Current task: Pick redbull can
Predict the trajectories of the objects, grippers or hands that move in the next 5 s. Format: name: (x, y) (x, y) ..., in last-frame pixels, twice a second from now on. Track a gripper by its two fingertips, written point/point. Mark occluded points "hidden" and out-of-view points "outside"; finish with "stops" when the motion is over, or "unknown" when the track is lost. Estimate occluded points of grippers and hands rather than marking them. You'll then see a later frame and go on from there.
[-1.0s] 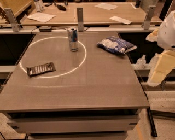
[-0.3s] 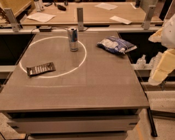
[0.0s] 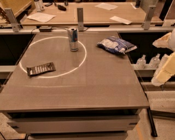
gripper: (155, 83)/(153, 44) (159, 87)/(155, 51) (160, 87)/(151, 52) (158, 86)/(147, 51) (150, 83)/(144, 51) (137, 77)/(139, 49) (121, 68)/(130, 45) (113, 61)/(124, 39) (107, 57)/(119, 36) (105, 56)/(118, 36) (100, 54)/(115, 36)

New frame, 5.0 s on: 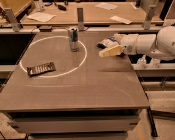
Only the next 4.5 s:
gripper: (100, 54)/(115, 36) (93, 53)/(107, 35) (86, 51)/(98, 33) (78, 50)/(90, 32) (74, 50)/(84, 32) (71, 50)/(80, 32) (70, 49)/(78, 33) (66, 46)/(74, 34) (65, 43)/(71, 35) (66, 40)/(72, 32)

